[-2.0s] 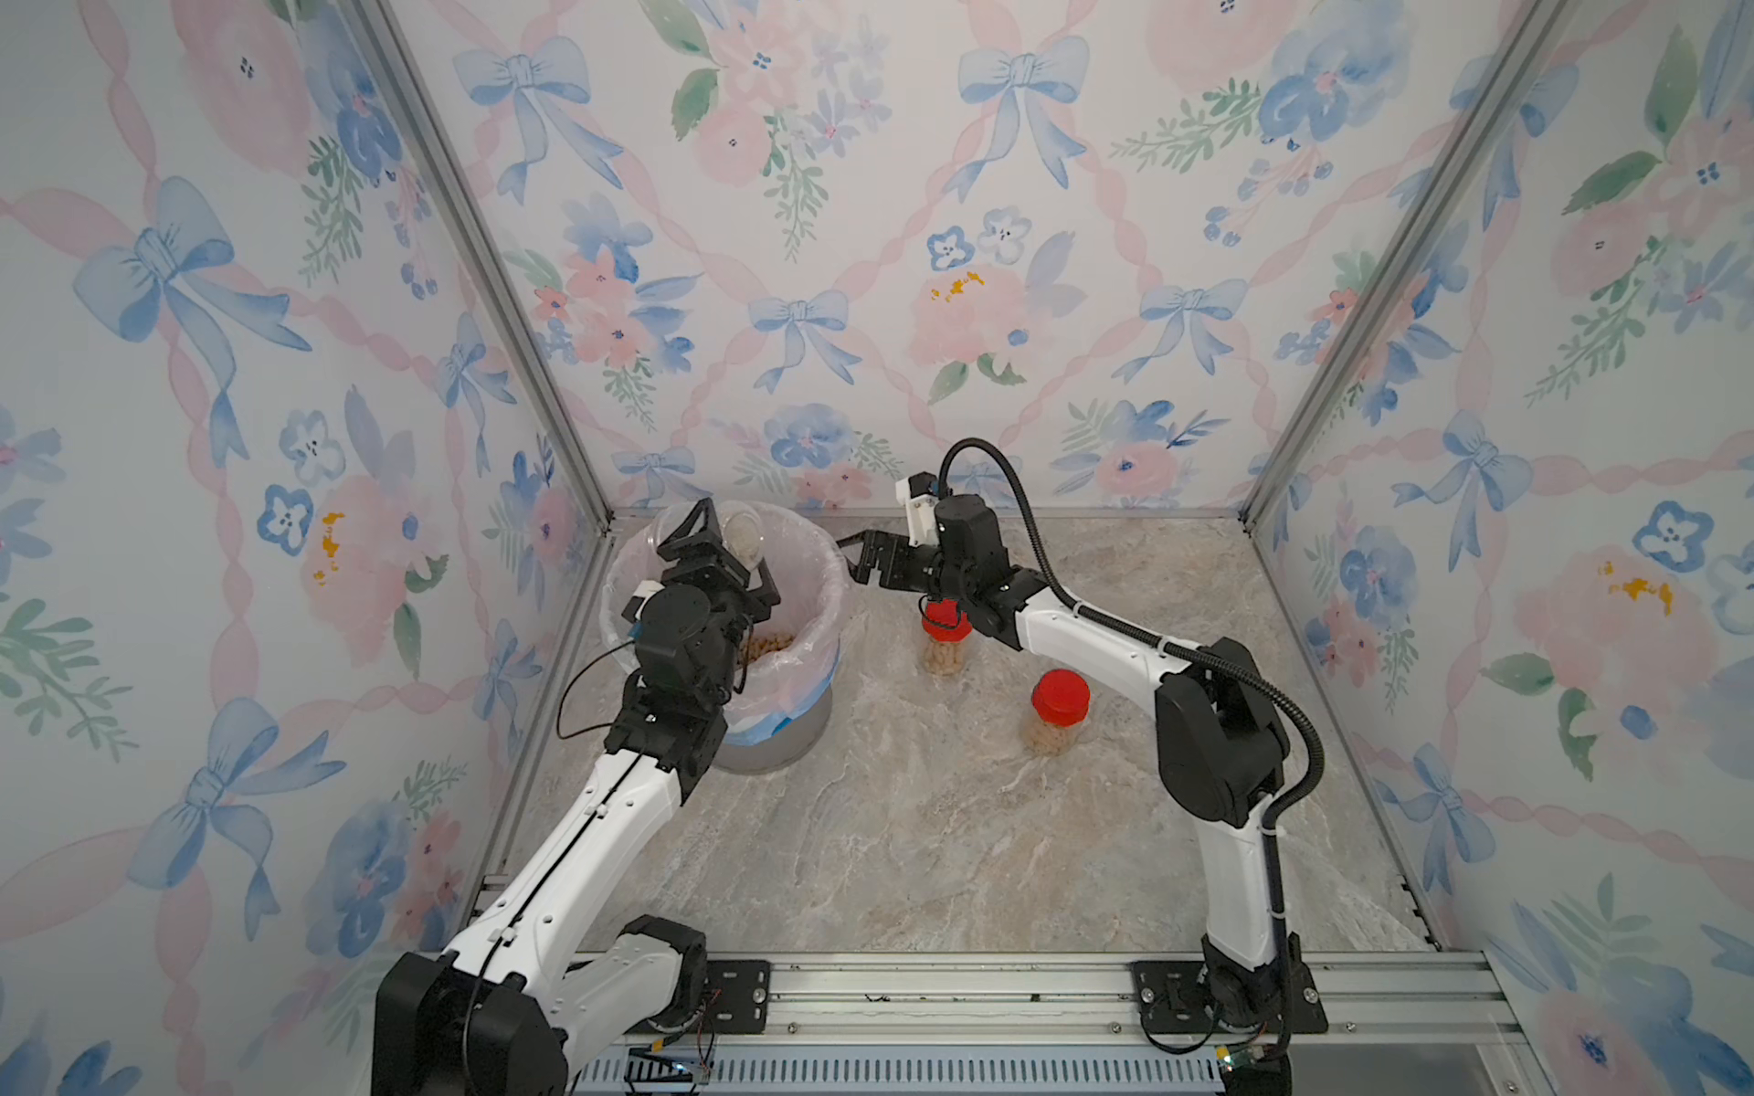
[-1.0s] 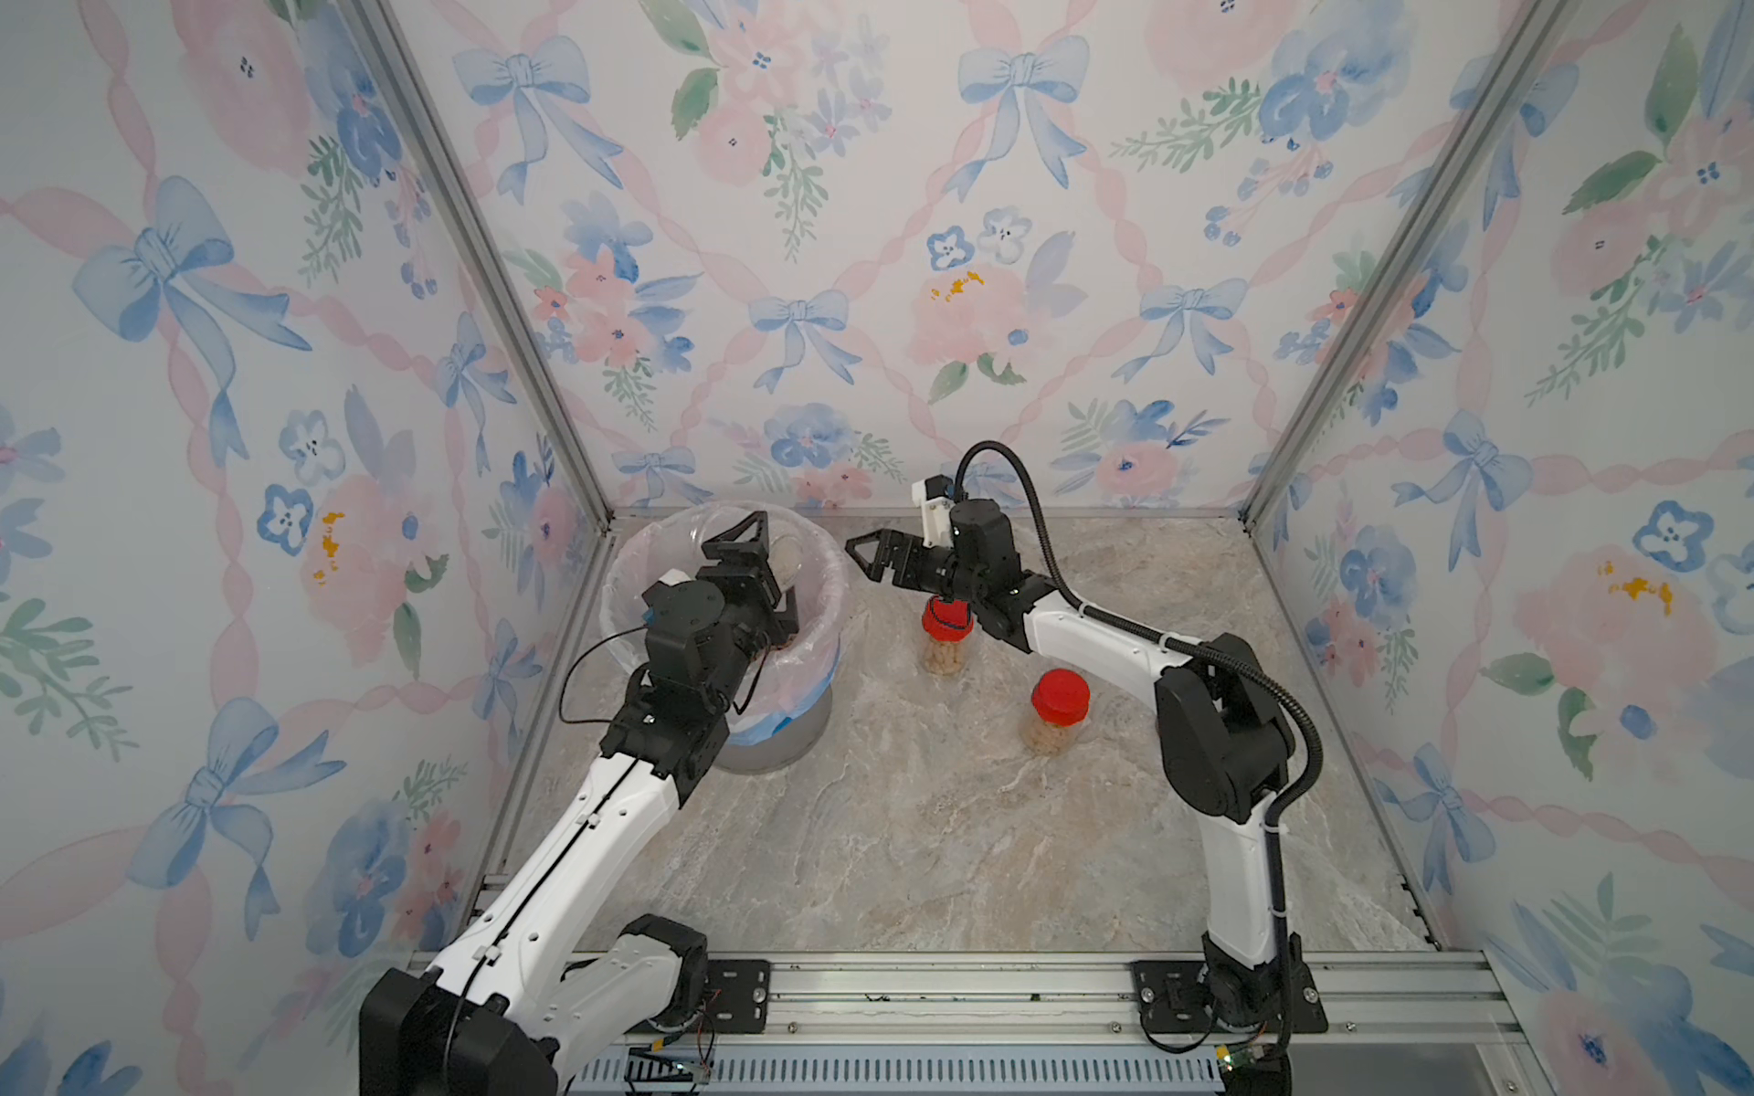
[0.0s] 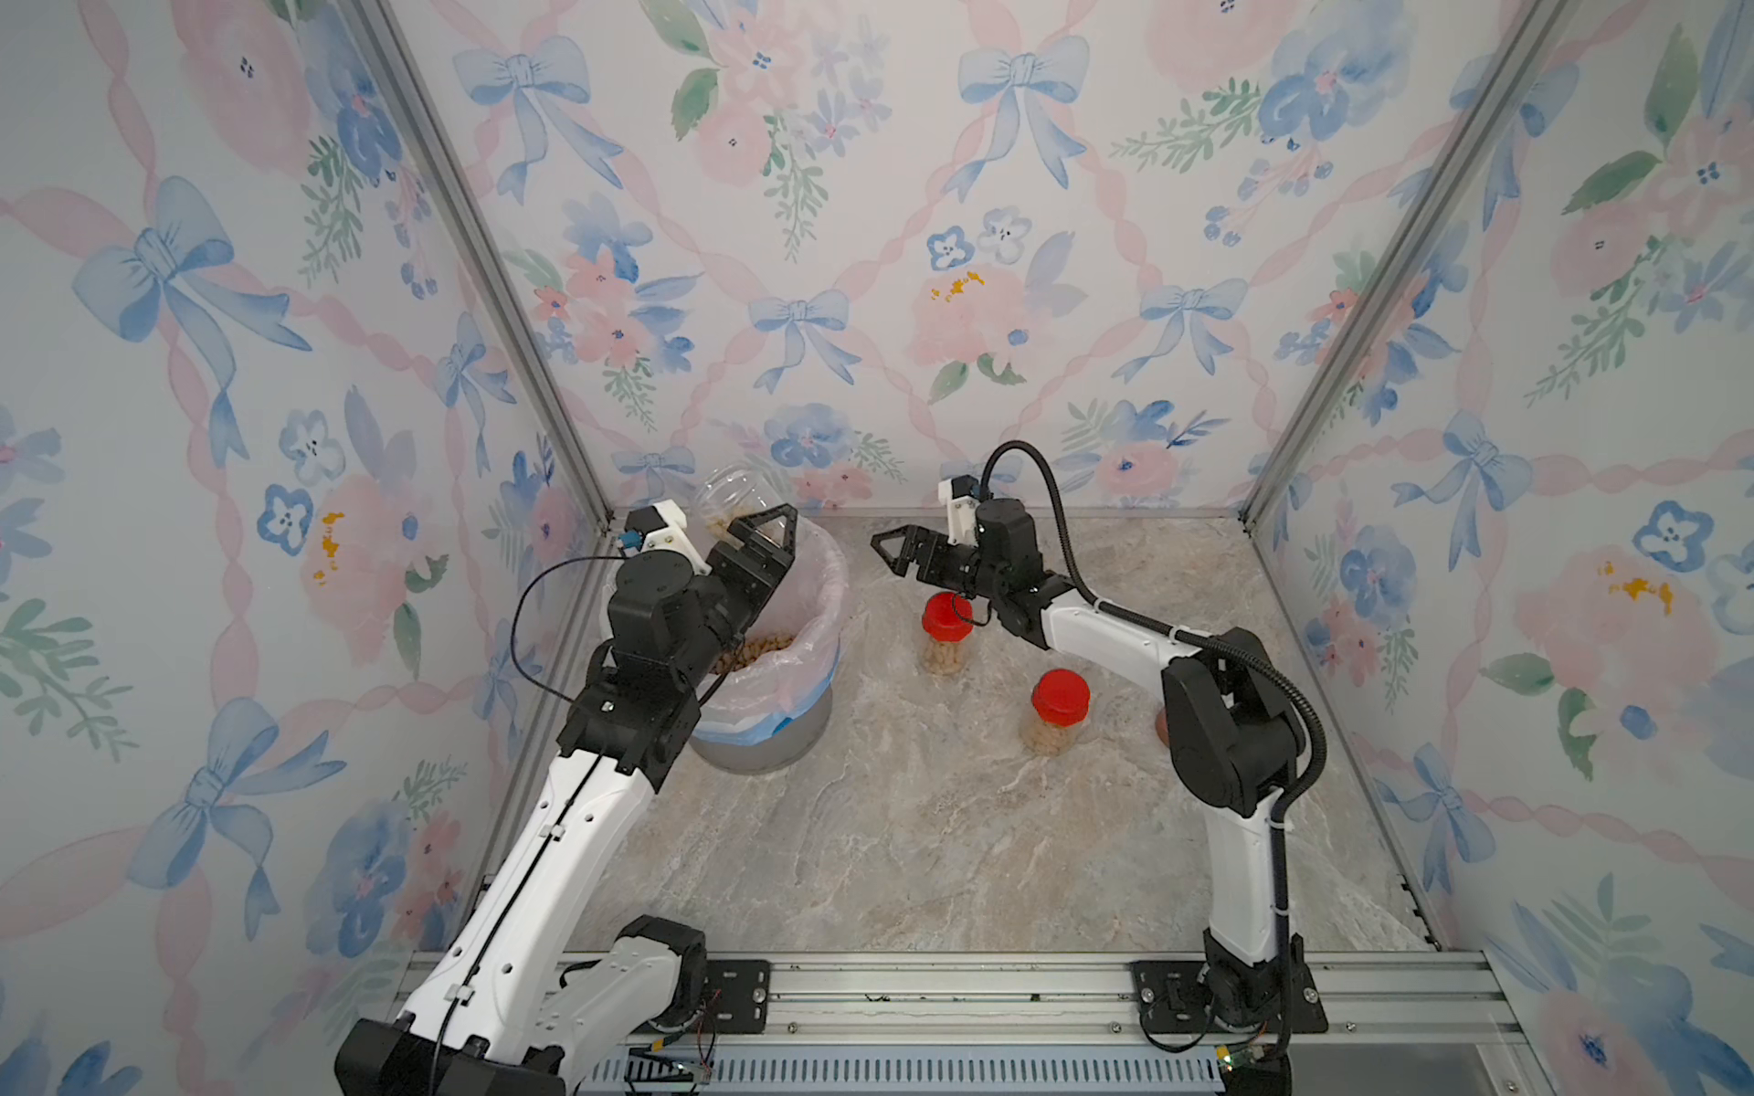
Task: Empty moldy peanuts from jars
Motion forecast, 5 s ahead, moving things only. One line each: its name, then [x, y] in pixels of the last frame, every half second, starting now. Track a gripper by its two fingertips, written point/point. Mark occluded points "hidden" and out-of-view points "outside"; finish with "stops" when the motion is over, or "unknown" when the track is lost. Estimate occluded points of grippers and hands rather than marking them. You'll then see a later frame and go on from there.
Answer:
clear open jar: [735, 518] [693, 504] [625, 510] [674, 529] [762, 548] [776, 552] [789, 555] [792, 553] stops
robot's left gripper: [763, 557]/[789, 512] [687, 536]/[756, 518] [580, 533]/[673, 538] [628, 533]/[717, 555] [719, 545]/[795, 580] [743, 552]/[815, 589] [749, 553]/[820, 589] [751, 548]/[822, 583] stops
robot's right gripper: [873, 539]/[913, 551] [876, 539]/[915, 551] [877, 532]/[915, 543] [850, 507]/[878, 511] [800, 514]/[824, 503] [778, 538]/[802, 520] stops

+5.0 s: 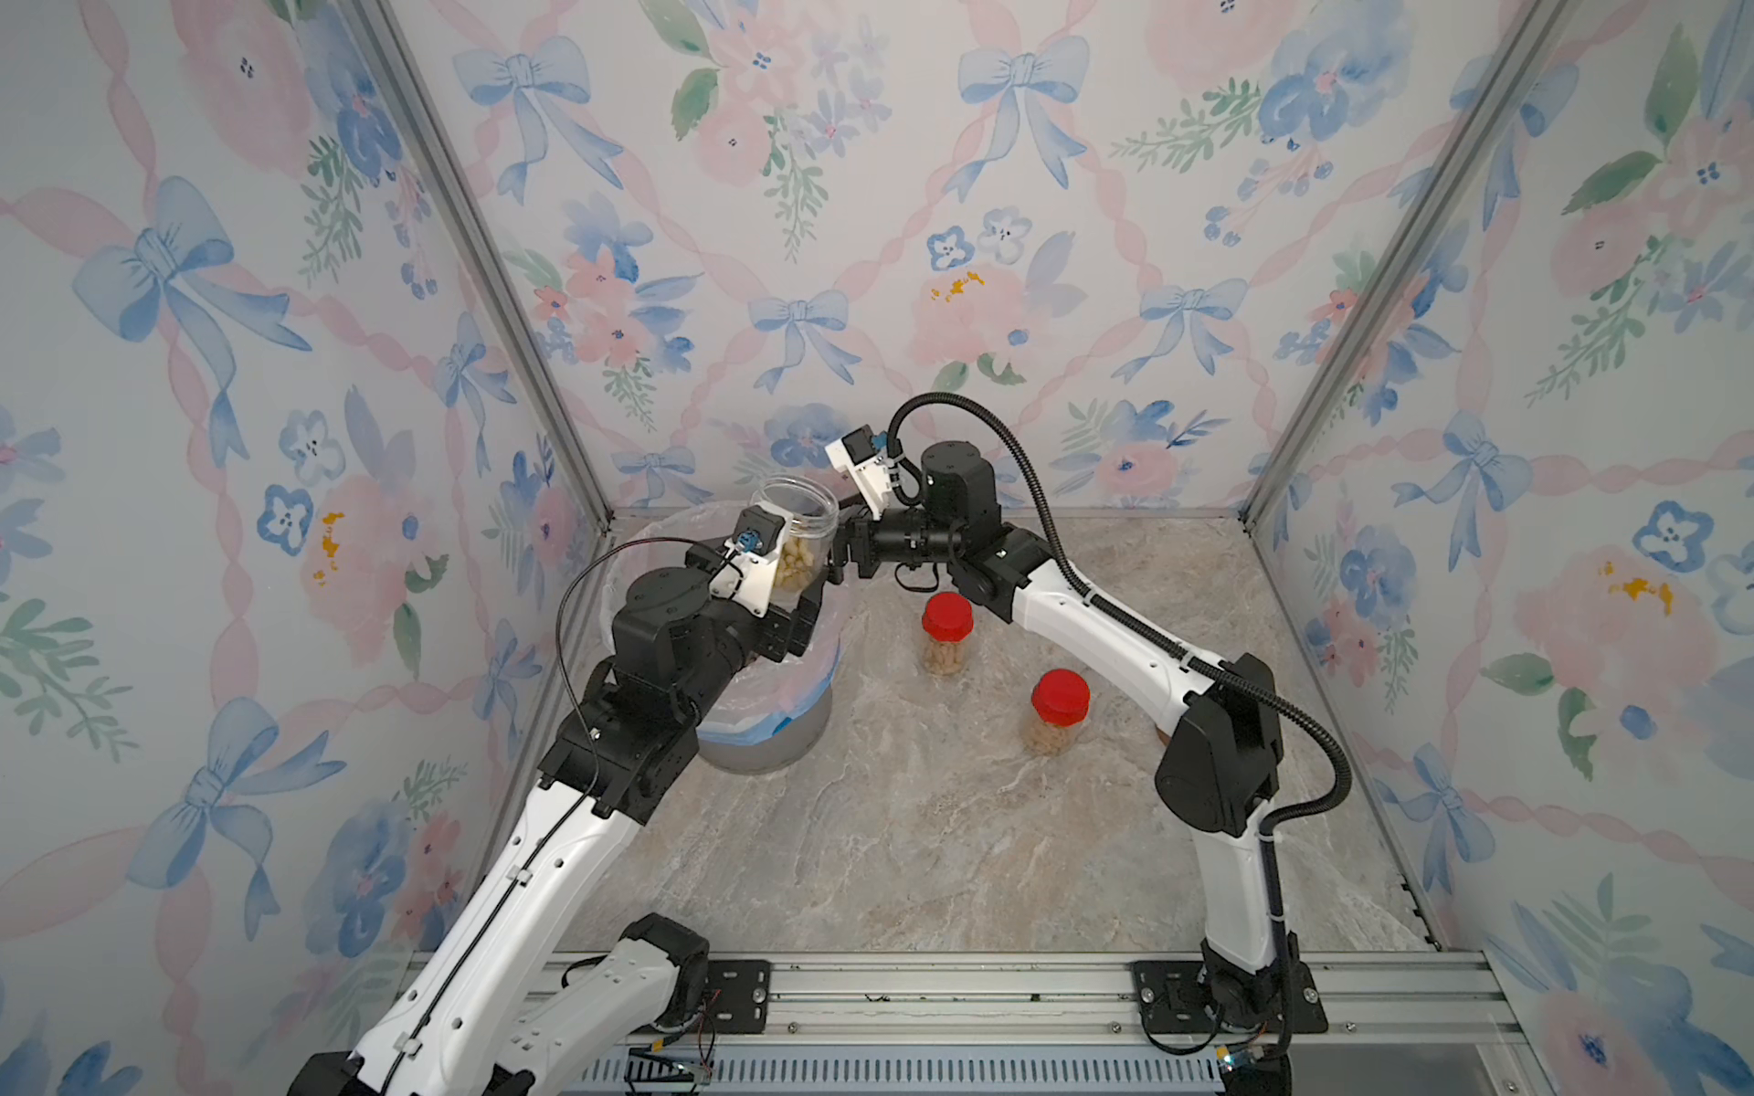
clear open jar: [789, 540] [778, 537] [751, 526] hidden hidden hidden hidden hidden hidden hidden hidden
robot's left gripper: [754, 539]/[825, 574] [738, 534]/[810, 570] [705, 531]/[777, 572] [679, 557]/[733, 609] [651, 525]/[700, 584] [682, 531]/[733, 591] [696, 545]/[747, 605] [709, 536]/[761, 596] [719, 538]/[771, 599] [730, 537]/[783, 596] [734, 538]/[788, 597]
robot's right gripper: [772, 549]/[798, 524] [770, 542]/[799, 516] [768, 514]/[797, 494] [860, 465]/[889, 470] [879, 447]/[897, 457] [822, 497]/[823, 505] [815, 516]/[816, 523] [809, 527]/[810, 534] [808, 525]/[808, 531] [837, 510]/[834, 521] [827, 508]/[824, 517]

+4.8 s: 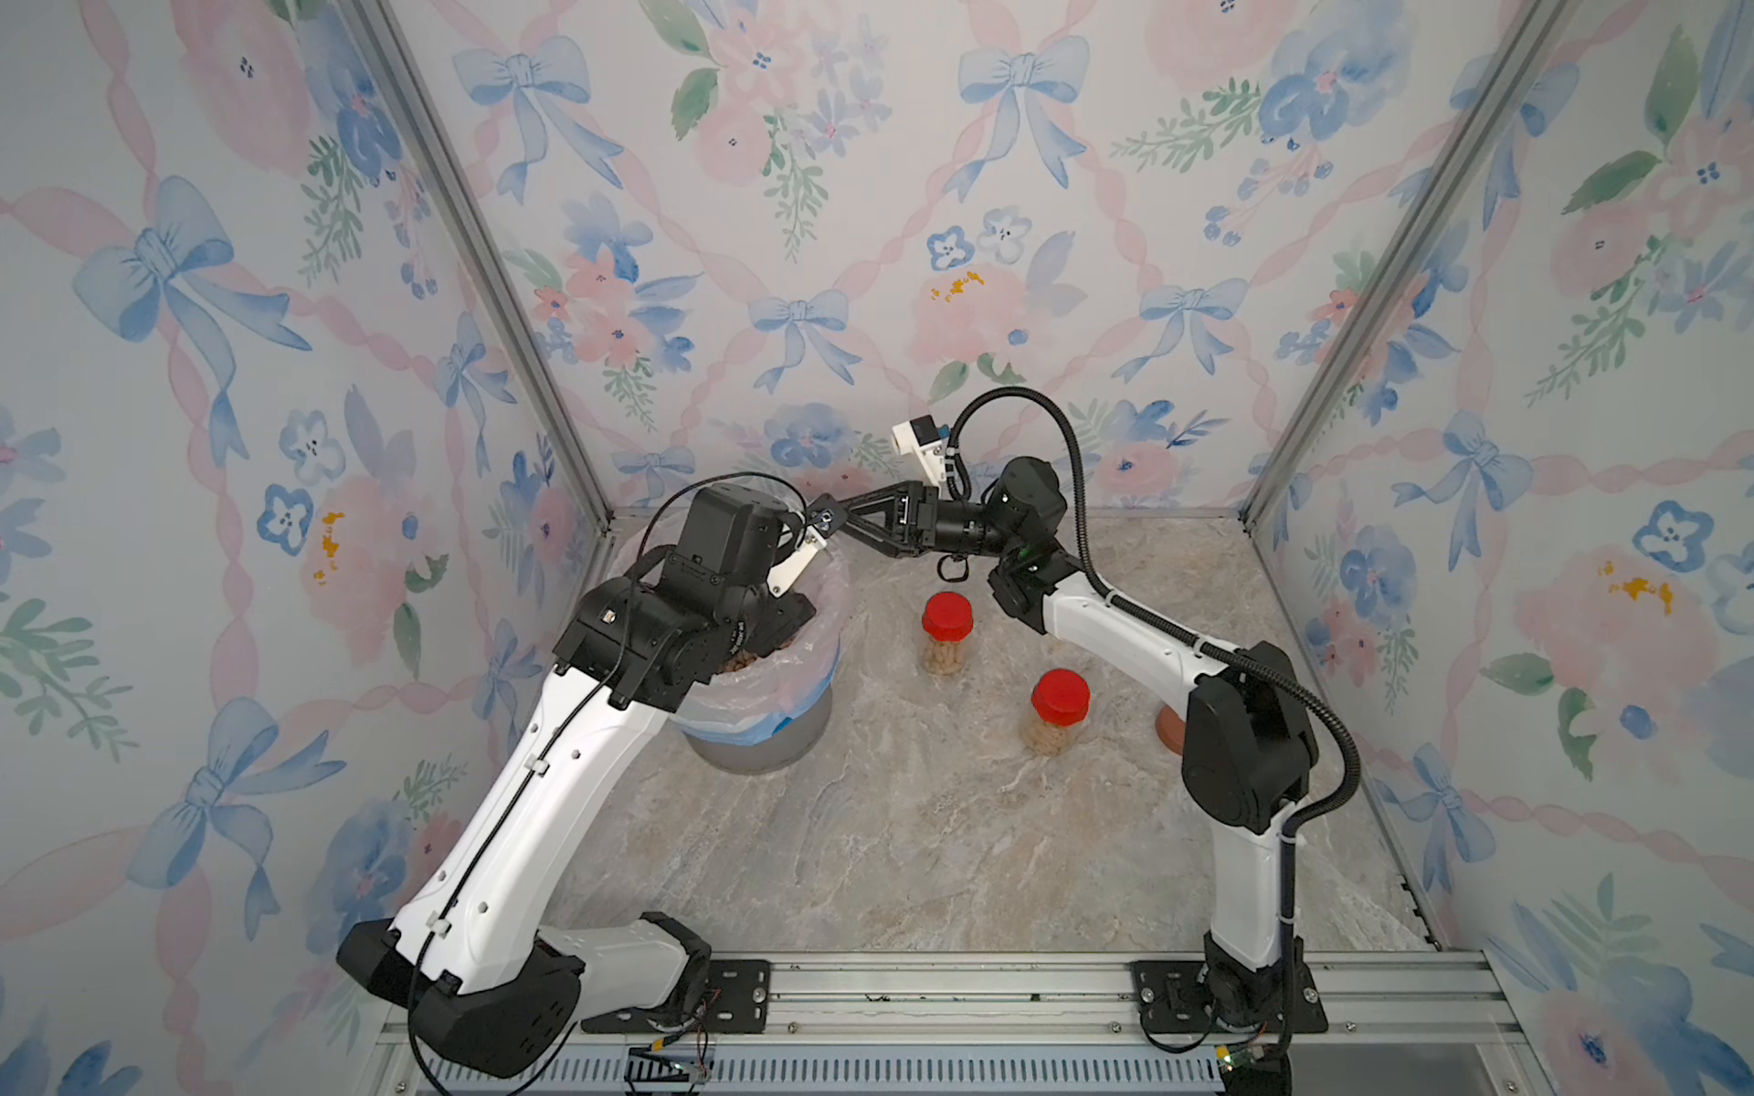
robot's left gripper: [733, 538]/[787, 597] [736, 538]/[790, 598] [735, 541]/[788, 601] [732, 541]/[785, 603] [728, 538]/[780, 602] [726, 534]/[780, 597] [717, 529]/[774, 591] [706, 529]/[766, 588] [687, 573]/[748, 619] [697, 604]/[763, 634] [685, 610]/[756, 618]
robot's right gripper: [836, 509]/[832, 520] [805, 506]/[803, 512] [797, 524]/[798, 527] [790, 526]/[790, 528] [781, 531]/[781, 534] [781, 528]/[780, 532] [788, 517]/[784, 528] [828, 479]/[825, 500] [886, 470]/[890, 497] [901, 470]/[901, 496] [903, 482]/[904, 509]

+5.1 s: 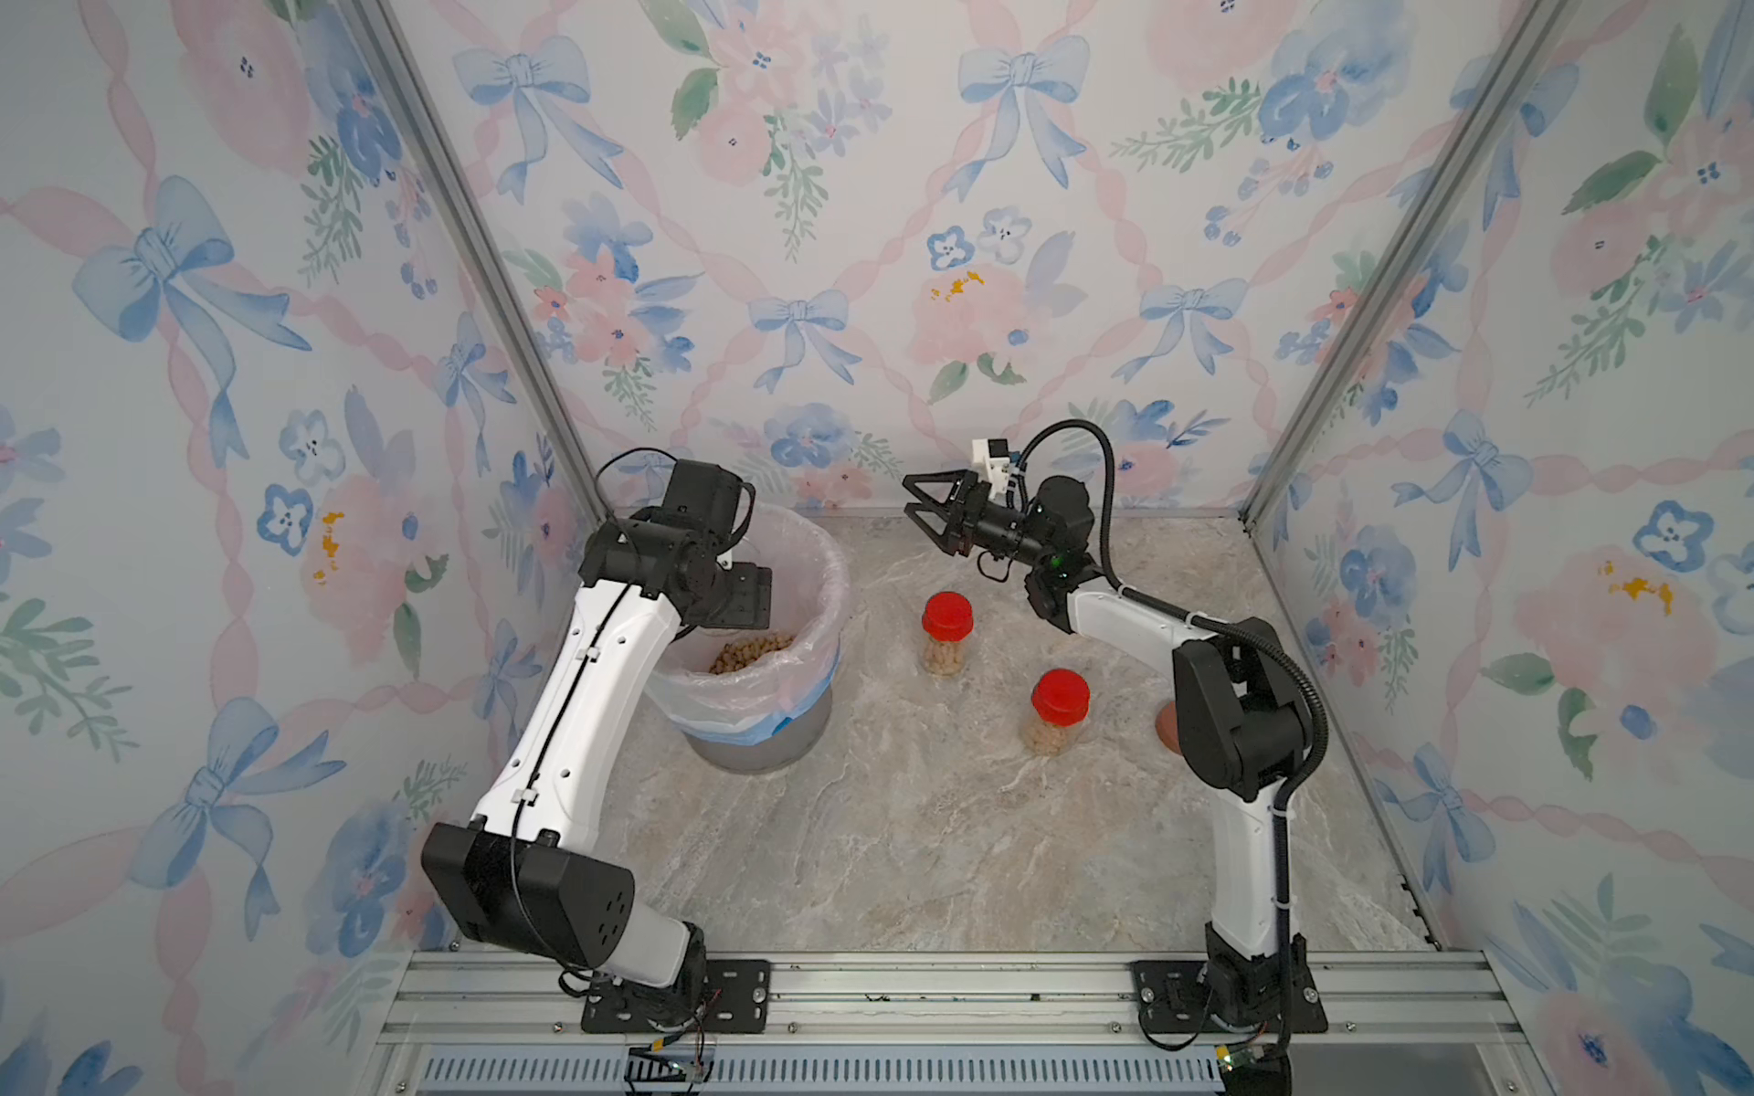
clear open jar: hidden [712, 570] [724, 581] [736, 583] [753, 587] [754, 572] [745, 570] [751, 567] [758, 572] stops
robot's left gripper: [687, 606]/[758, 608] [699, 595]/[745, 547] [740, 602]/[752, 537] [753, 610]/[741, 541] [768, 594]/[743, 530] [767, 573]/[735, 513] [770, 584]/[740, 523] [772, 584]/[746, 521] [770, 590]/[748, 527] [784, 592]/[767, 528] [776, 585]/[760, 520]
robot's right gripper: [905, 480]/[905, 506] [896, 490]/[900, 515] [888, 498]/[893, 523] stops

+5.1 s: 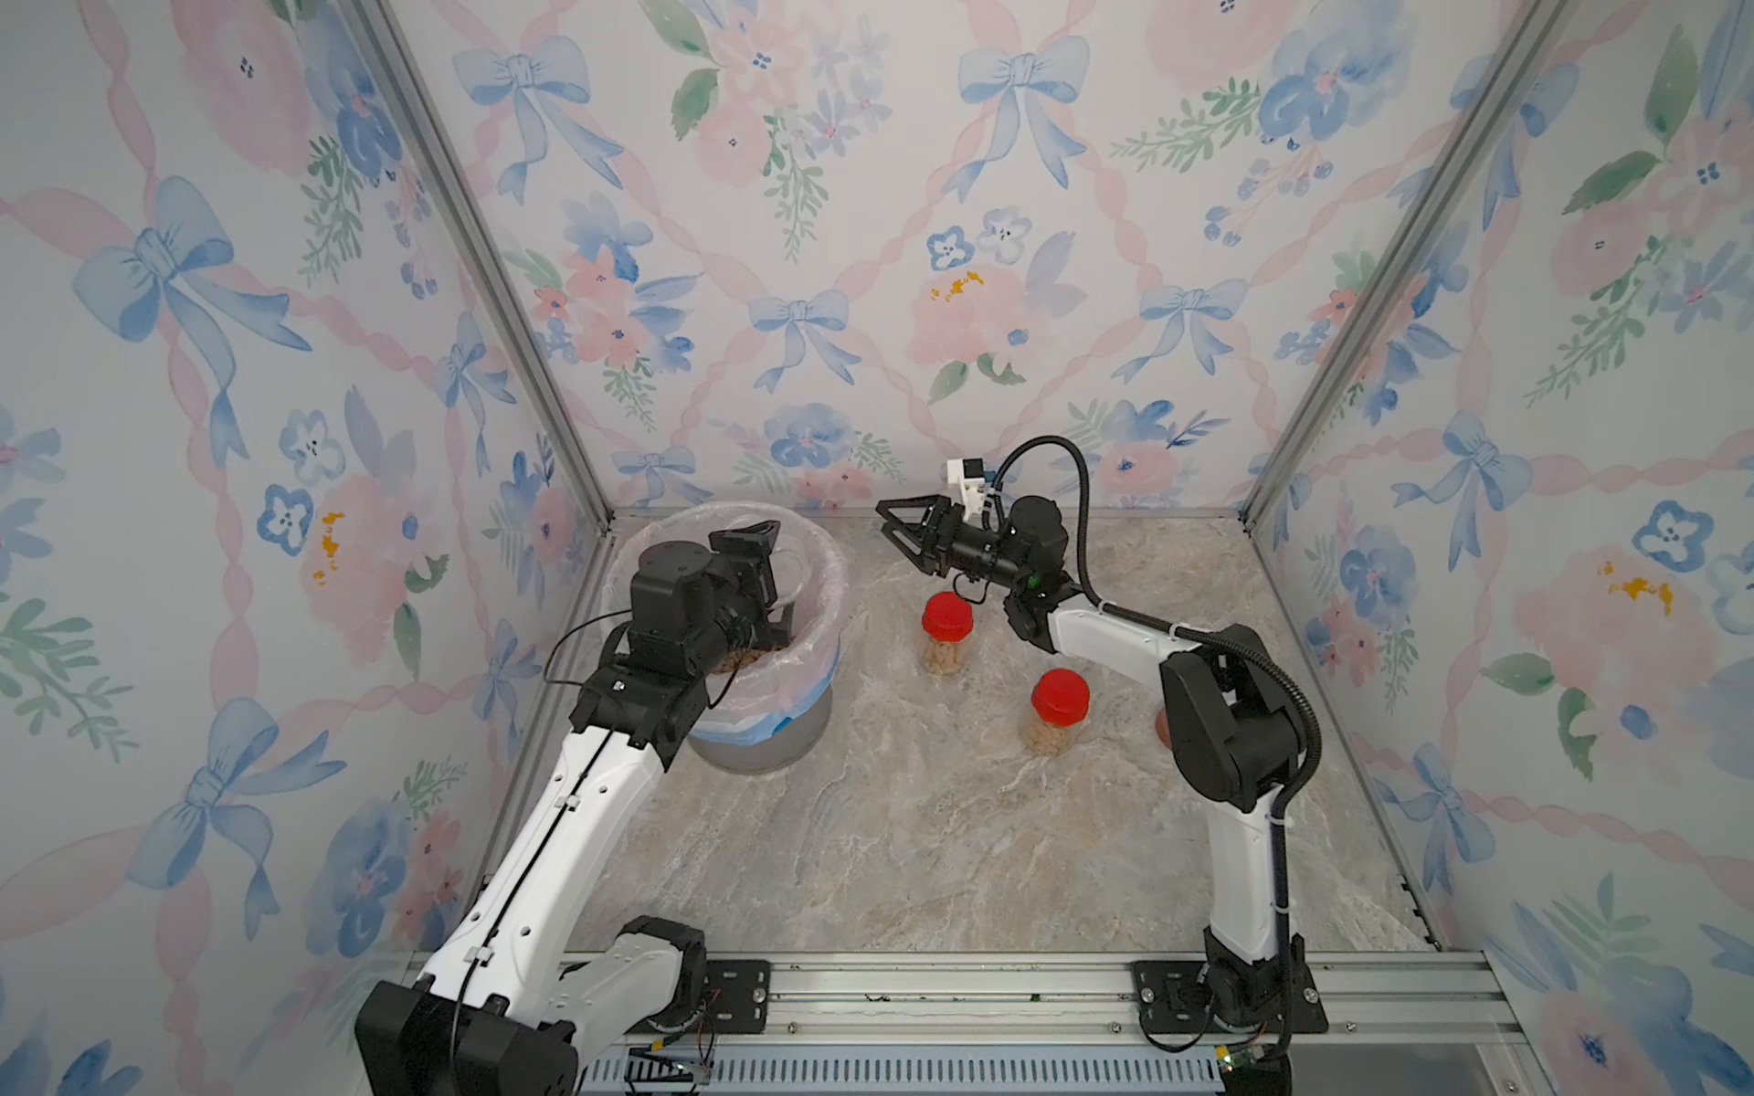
clear open jar: [773, 570] [768, 573] [764, 577] [761, 547] [760, 495] [817, 498] [913, 537] [968, 575] [995, 586] stops
robot's left gripper: [783, 590]/[769, 525] [765, 600]/[751, 536] [761, 609]/[748, 545] [770, 573]/[752, 505] [792, 534]/[798, 472] [801, 518]/[842, 496] [885, 557]/[949, 563] [922, 580]/[988, 599] [950, 590]/[1016, 612] stops
robot's right gripper: [878, 506]/[882, 526] [877, 503]/[881, 524] [875, 503]/[879, 524] [878, 507]/[883, 527] [890, 502]/[893, 521] [905, 512]/[910, 532] [1007, 482]/[1020, 500] [1027, 532]/[1048, 553] [1001, 555]/[1026, 575] [986, 560]/[1013, 580] [973, 565]/[997, 582]

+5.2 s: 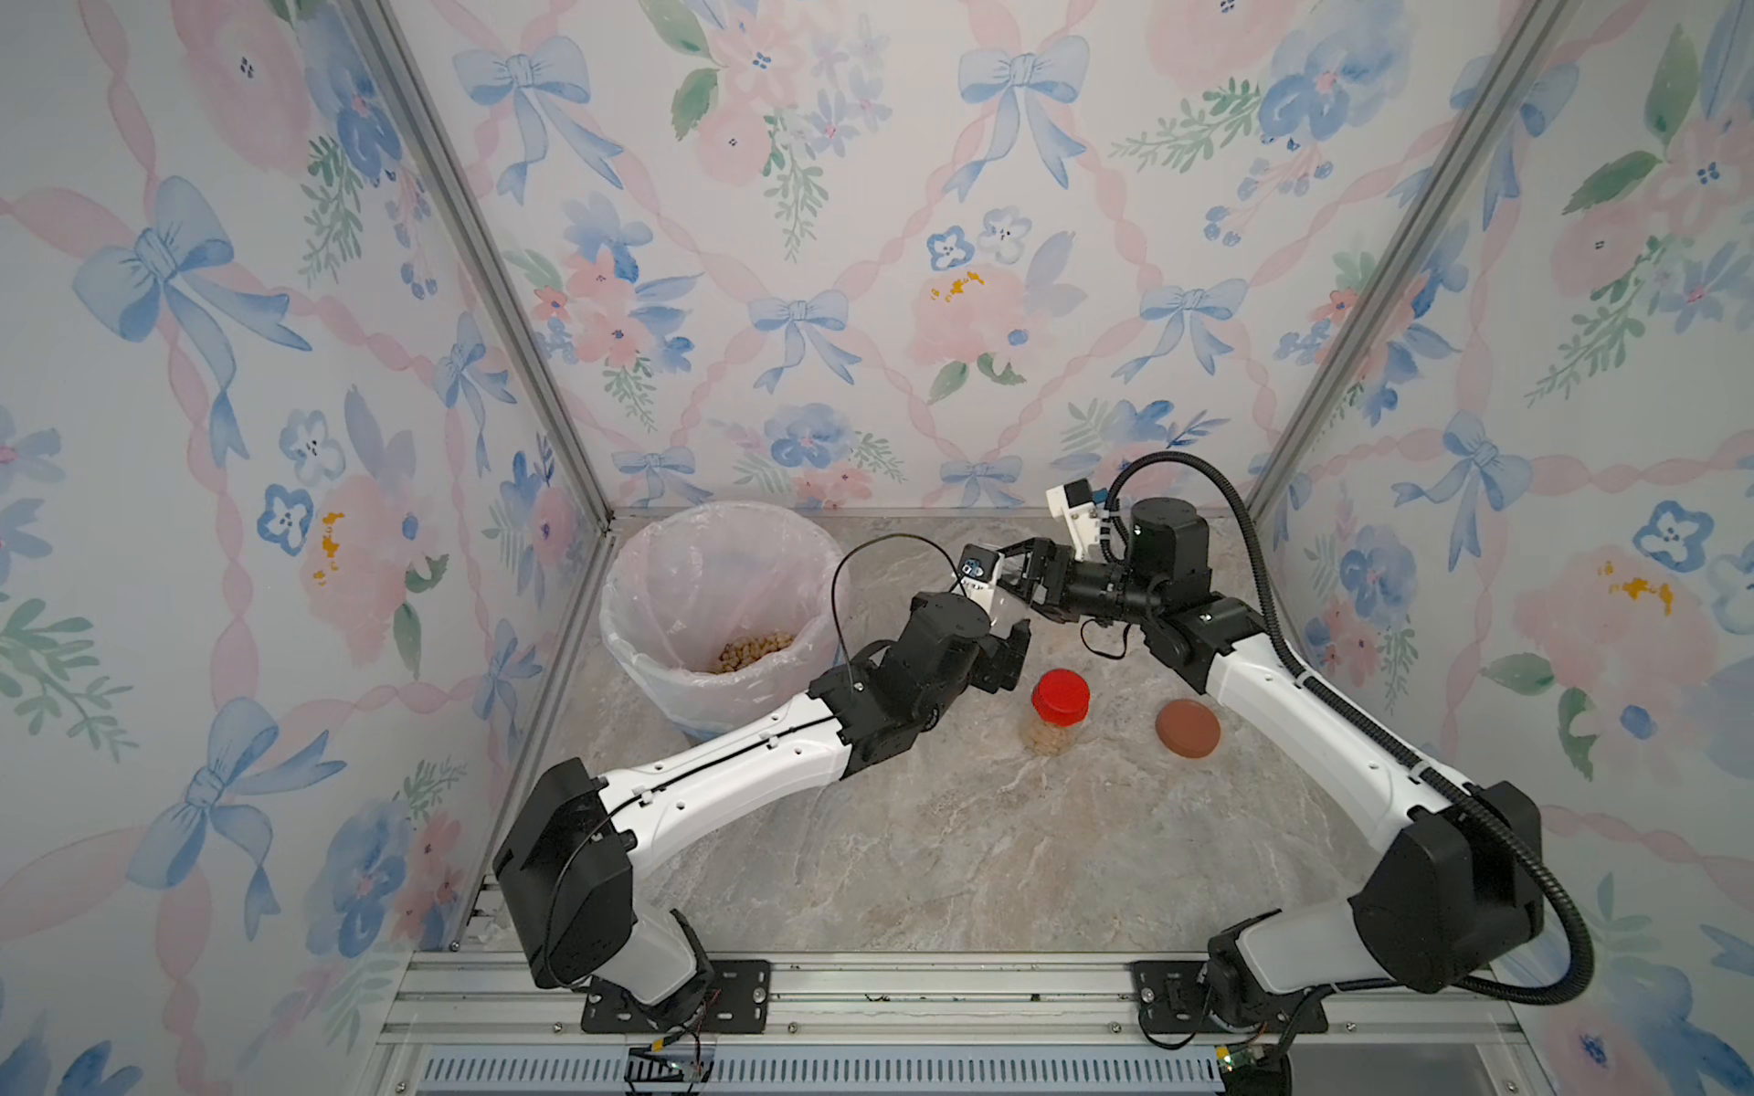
clear open jar: [1003, 597] [1009, 597] [1014, 603] [1030, 609] [1049, 612] [1068, 614] [1089, 612] [1104, 606] hidden hidden hidden
robot's left gripper: [958, 598]/[1024, 623] [960, 597]/[1026, 623] [963, 597]/[1029, 624] [989, 606]/[1052, 635] [1017, 612]/[1078, 644] [1033, 610]/[1094, 641] [1056, 623]/[1121, 669] [1031, 629]/[1099, 675] [968, 649]/[1039, 690] [937, 676]/[1009, 715] [945, 696]/[1015, 739]
robot's right gripper: [973, 564]/[997, 582] [972, 566]/[996, 584] [973, 569]/[996, 586] [994, 580]/[1030, 588] [1018, 583]/[1061, 592] [1032, 578]/[1076, 588] [1060, 577]/[1113, 588] [1082, 573]/[1139, 585] [1081, 590]/[1142, 599] [1089, 615]/[1149, 632] [1103, 638]/[1159, 663]

